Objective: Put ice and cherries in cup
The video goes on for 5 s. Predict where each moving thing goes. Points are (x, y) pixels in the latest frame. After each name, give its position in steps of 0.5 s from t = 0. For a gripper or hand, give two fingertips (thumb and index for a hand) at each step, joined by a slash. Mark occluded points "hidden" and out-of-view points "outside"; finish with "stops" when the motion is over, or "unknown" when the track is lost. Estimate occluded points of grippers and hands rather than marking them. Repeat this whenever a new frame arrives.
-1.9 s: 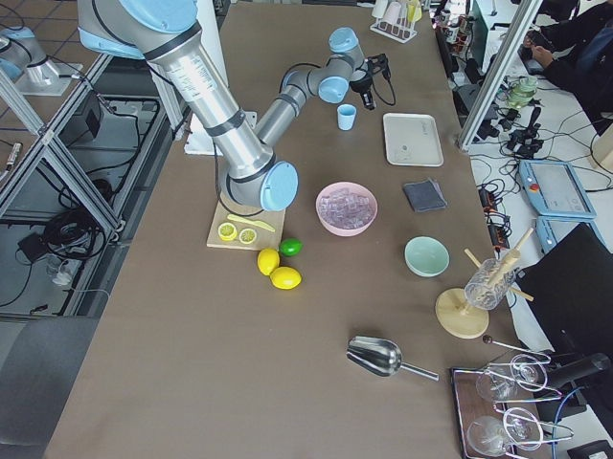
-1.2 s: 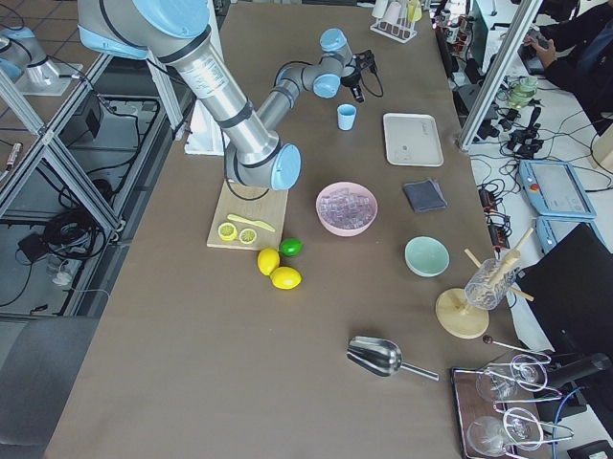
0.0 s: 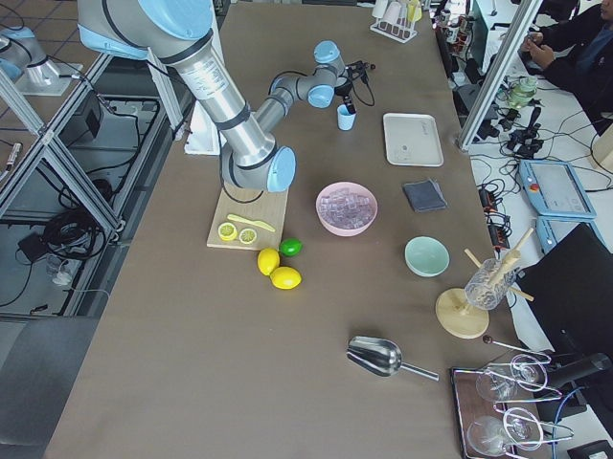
hand on the left: (531, 37)/(524, 44) (531, 37)/(523, 45) (531, 37)/(523, 46) (531, 37)/(523, 46) (531, 37)/(523, 46) (553, 22)/(546, 24) (578, 4)/(572, 0) (580, 6)/(582, 0) (582, 9)/(591, 1) stops
robot's left gripper: outside/(369, 0) outside/(374, 8) (377, 16)/(372, 23) (376, 31)/(373, 40) (373, 46)/(371, 55) (366, 61)/(362, 69) (364, 62)/(360, 71) (363, 64)/(359, 71) (363, 66)/(362, 69) (370, 61)/(368, 63) (373, 56)/(371, 58)
robot's right gripper: (349, 98)/(354, 112) (371, 98)/(376, 117) (398, 123)/(404, 144) (396, 178)/(404, 202) (390, 214)/(400, 240) (388, 223)/(397, 250) (389, 224)/(398, 250) (389, 221)/(399, 248) (386, 221)/(396, 248) (380, 226)/(389, 252) (379, 226)/(388, 253)

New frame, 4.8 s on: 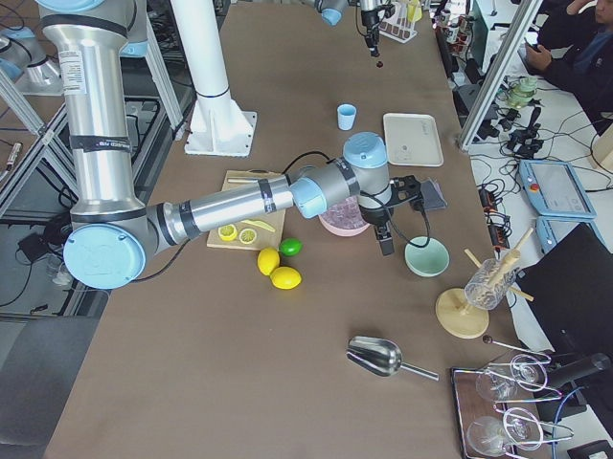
pair of dark red cherries: (379, 64) (370, 78) (361, 91) (352, 100) (344, 108) hidden hidden hidden hidden hidden hidden
robot's left gripper: (373, 57)/(371, 58) (368, 64)/(366, 65) (354, 83)/(352, 84) (344, 96)/(341, 96) (341, 98)/(338, 99) (354, 84)/(345, 89) (370, 53)/(365, 58) (376, 22)/(373, 27) (374, 5)/(373, 12) outside/(372, 1) outside
robot's right gripper: (378, 226)/(387, 253) (379, 227)/(387, 254) (377, 228)/(386, 255) (377, 228)/(385, 255) (377, 228)/(386, 255) (381, 228)/(389, 256) (378, 235)/(384, 264) (369, 244)/(373, 274) (362, 255)/(364, 286) (359, 260)/(360, 291) (359, 261)/(360, 292)

